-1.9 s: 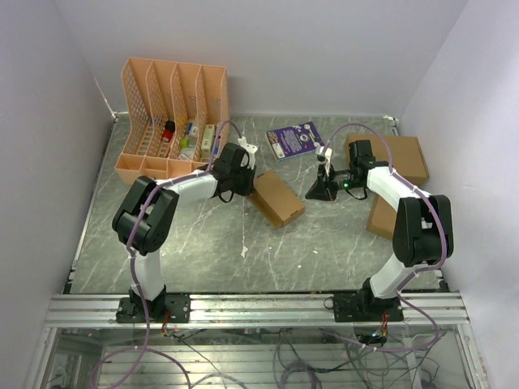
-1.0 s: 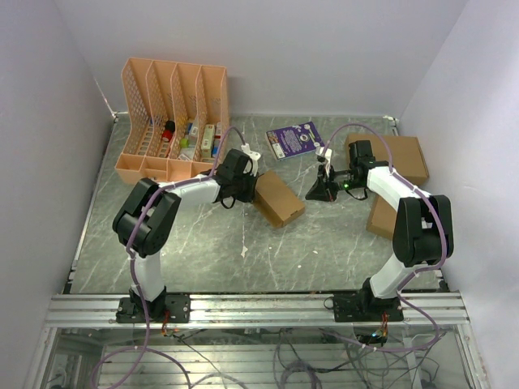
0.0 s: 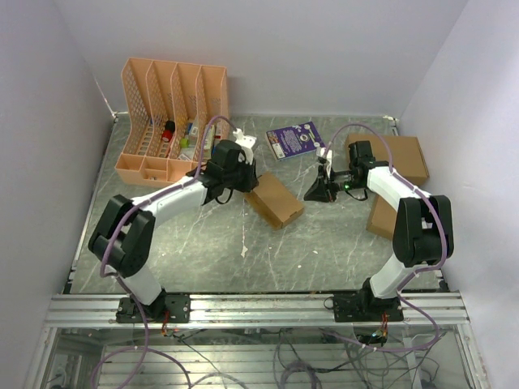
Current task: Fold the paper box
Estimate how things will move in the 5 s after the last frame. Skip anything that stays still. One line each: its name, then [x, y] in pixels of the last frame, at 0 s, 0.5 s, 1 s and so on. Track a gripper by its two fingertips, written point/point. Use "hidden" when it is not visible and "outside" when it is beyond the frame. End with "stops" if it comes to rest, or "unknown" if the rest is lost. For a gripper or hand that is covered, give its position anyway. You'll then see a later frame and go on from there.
small brown cardboard box: [275, 200] [273, 200] [273, 200] [273, 200] [273, 200] [273, 200] [273, 200] [274, 202] [276, 206] [284, 212] [287, 216]
robot's left gripper: [255, 183]/[258, 184] [243, 173]/[244, 173] [247, 180]/[247, 180] [248, 191]/[248, 191] [251, 191]/[251, 191] [245, 178]/[251, 180] [250, 182]/[255, 183] [250, 187]/[254, 188] [249, 202]/[254, 202] [260, 223]/[265, 224] [255, 225]/[262, 226]
robot's right gripper: [304, 198]/[304, 196] [307, 215]/[307, 214] [304, 215]/[304, 214] [306, 211]/[306, 210] [310, 209]/[311, 209] [308, 210]/[309, 200] [303, 213]/[304, 203] [304, 210]/[306, 202] [308, 207]/[311, 198] [312, 202]/[316, 192] [325, 194]/[331, 185]

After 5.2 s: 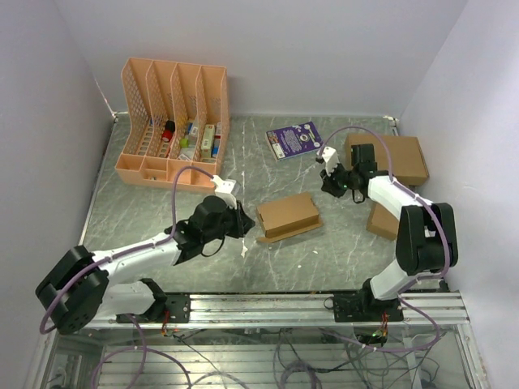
small brown cardboard box: [289, 217] [284, 219] [275, 220] [283, 213] [291, 204] stops
robot's left gripper: [254, 222]/[254, 222] [249, 237]/[249, 237] [253, 235]/[253, 235] [271, 237]/[271, 237] [285, 225]/[285, 225] [247, 210]/[265, 217] [248, 208]/[265, 211] [249, 207]/[266, 210] [253, 207]/[269, 210] stops
robot's right gripper: [322, 189]/[323, 188] [302, 192]/[303, 191] [280, 176]/[281, 174] [297, 223]/[295, 215] [311, 233]/[309, 222] [300, 248]/[292, 232] [293, 247]/[288, 237] [291, 241]/[288, 235] stops

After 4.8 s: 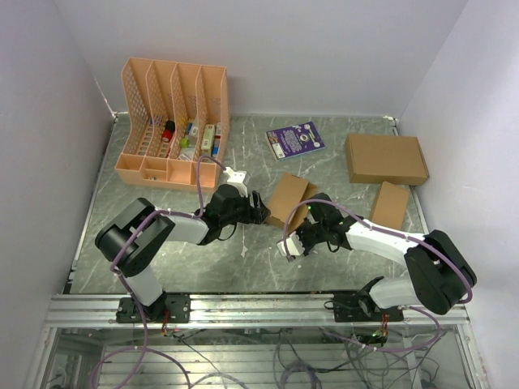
robot's left gripper: [254, 209]/[270, 212] [255, 209]/[270, 212] [255, 208]/[270, 211] [255, 208]/[270, 211] [256, 208]/[271, 211] [255, 208]/[270, 211] [260, 197]/[276, 201] [263, 204]/[277, 209] stops
robot's right gripper: [289, 238]/[288, 235] [290, 240]/[288, 236] [289, 238]/[288, 235] [290, 235]/[289, 234] [294, 234]/[294, 233] [297, 234]/[296, 233] [297, 234]/[296, 233] [297, 234]/[297, 232] [300, 232]/[299, 230] stops

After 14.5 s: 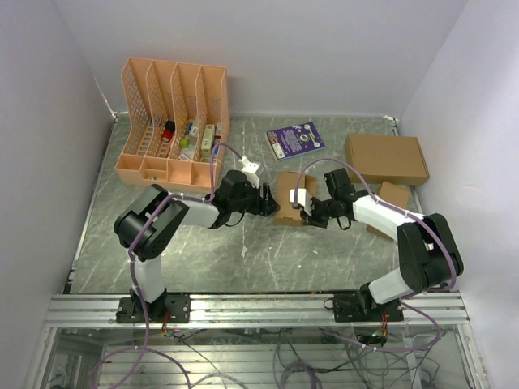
robot's left gripper: [267, 204]/[279, 208] [266, 204]/[279, 208] [262, 204]/[277, 209] [258, 190]/[269, 191] [264, 180]/[278, 180] [267, 183]/[280, 184] [271, 184]/[282, 185] [273, 184]/[283, 185] [269, 183]/[282, 184] [260, 175]/[275, 176] [247, 177]/[263, 179]
robot's right gripper: [301, 224]/[302, 222] [302, 225]/[303, 217] [307, 219]/[308, 211] [323, 193]/[323, 193] [326, 191]/[327, 191] [317, 185]/[318, 185] [310, 185]/[310, 185] [307, 185]/[308, 185] [311, 186]/[312, 186] [323, 181]/[324, 181] [326, 172]/[328, 171]

